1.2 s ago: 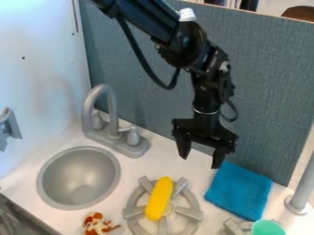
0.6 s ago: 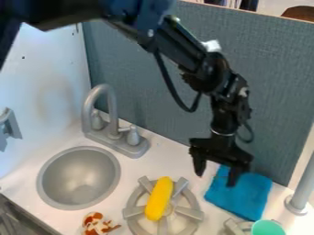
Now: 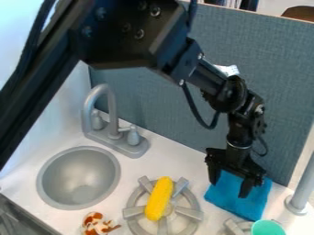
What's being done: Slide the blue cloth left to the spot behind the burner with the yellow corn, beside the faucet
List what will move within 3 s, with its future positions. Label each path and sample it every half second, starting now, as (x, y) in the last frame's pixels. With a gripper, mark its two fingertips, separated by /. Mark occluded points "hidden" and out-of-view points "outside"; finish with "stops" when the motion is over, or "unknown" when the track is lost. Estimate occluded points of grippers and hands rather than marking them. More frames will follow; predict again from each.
blue cloth: (239, 191) (239, 191) (239, 189) (229, 184) (181, 165) (171, 164) (170, 164)
black robot gripper: (214, 184)/(241, 198) (214, 186)/(241, 200) (212, 187)/(238, 201) (201, 183)/(227, 198) (156, 164)/(179, 178) (147, 163)/(171, 176) (151, 157)/(176, 168)

